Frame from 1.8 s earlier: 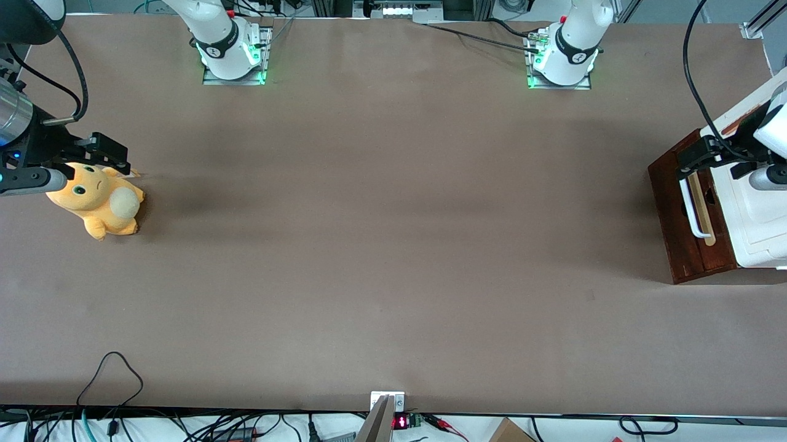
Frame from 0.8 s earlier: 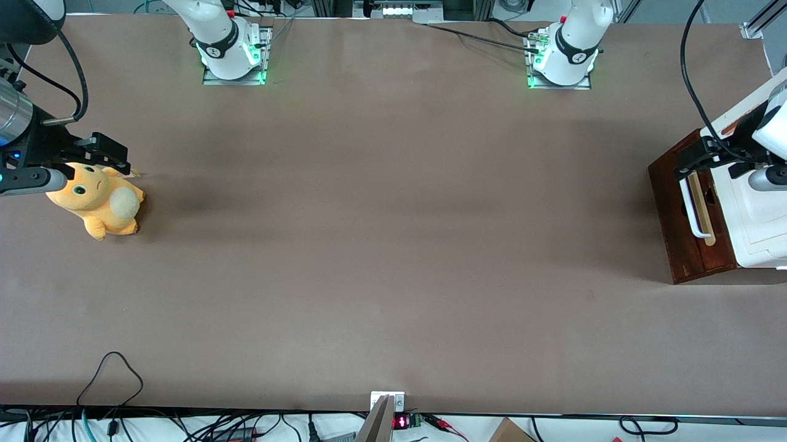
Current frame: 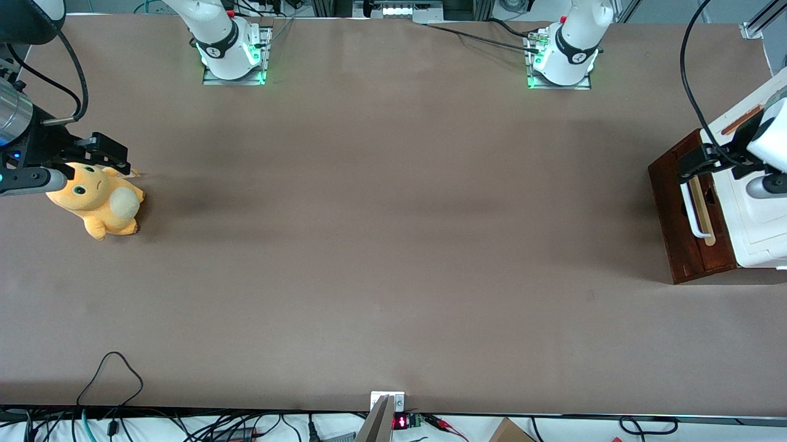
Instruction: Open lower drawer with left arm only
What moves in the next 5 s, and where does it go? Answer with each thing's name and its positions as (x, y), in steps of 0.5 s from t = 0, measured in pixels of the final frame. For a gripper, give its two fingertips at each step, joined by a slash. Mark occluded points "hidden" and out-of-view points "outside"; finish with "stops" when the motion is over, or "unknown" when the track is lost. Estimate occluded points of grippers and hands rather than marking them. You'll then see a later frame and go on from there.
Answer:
gripper: (680, 179)/(732, 175) (678, 184)/(733, 178) (672, 188)/(726, 183) (660, 196)/(705, 190) (660, 197)/(699, 193) (662, 192)/(697, 190) (671, 195)/(704, 191) (671, 198)/(703, 195) (674, 200)/(704, 200) (679, 201)/(710, 201) (684, 200)/(711, 200)

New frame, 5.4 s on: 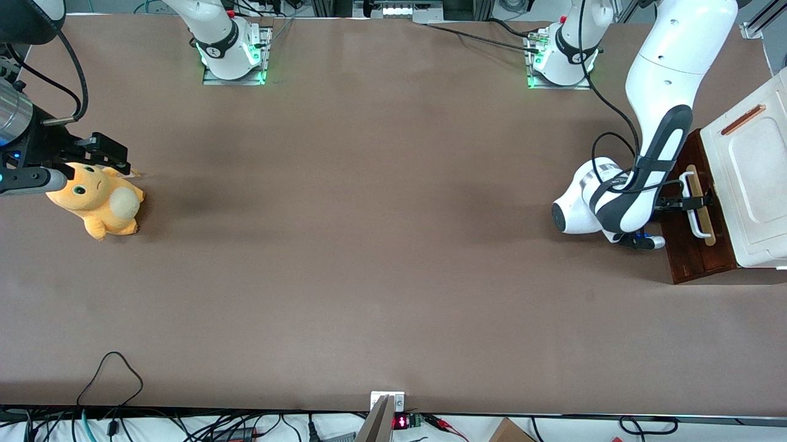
dark wooden drawer with white handle: (729, 205) (729, 205) (729, 205) (729, 205) (729, 205) (728, 205) (727, 205) (725, 205) (720, 205) (715, 205) (710, 205)
gripper: (688, 200)/(710, 200) (691, 199)/(707, 199) (693, 199)/(707, 199) (692, 200)/(706, 199) (694, 200)/(704, 199) (695, 200)/(703, 199) (695, 200)/(702, 200) (692, 201)/(700, 201) (688, 202)/(696, 201) (684, 202)/(691, 201) (679, 202)/(685, 202)

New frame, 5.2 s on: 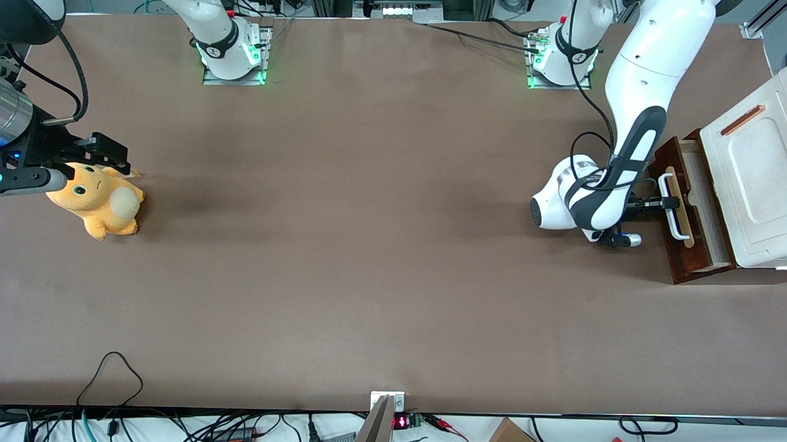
dark wooden drawer with white handle: (708, 205) (704, 205) (699, 204) (696, 204) (695, 204) (693, 204) (691, 204) (690, 204) stops
gripper: (677, 202)/(683, 202) (673, 202)/(678, 202) (667, 200)/(672, 199) (665, 199)/(669, 199) (664, 199)/(669, 198) (662, 198)/(666, 198) (660, 198)/(665, 197) (658, 198)/(663, 197) (655, 197)/(660, 196) (653, 197)/(658, 197) (639, 192)/(652, 189)

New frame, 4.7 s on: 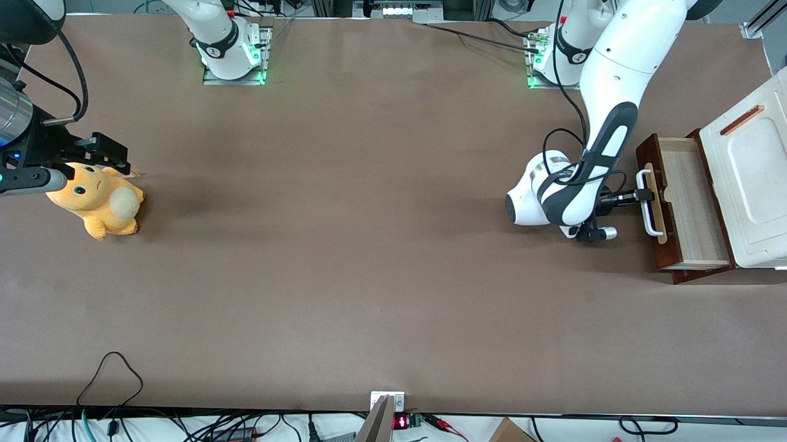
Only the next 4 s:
gripper: (652, 197)/(657, 196) (633, 192)/(652, 188) (623, 193)/(650, 186) (635, 202)/(675, 195) (652, 199)/(701, 188) (671, 188)/(720, 175) (680, 174)/(732, 171) (682, 172)/(733, 171) (683, 167)/(734, 165)

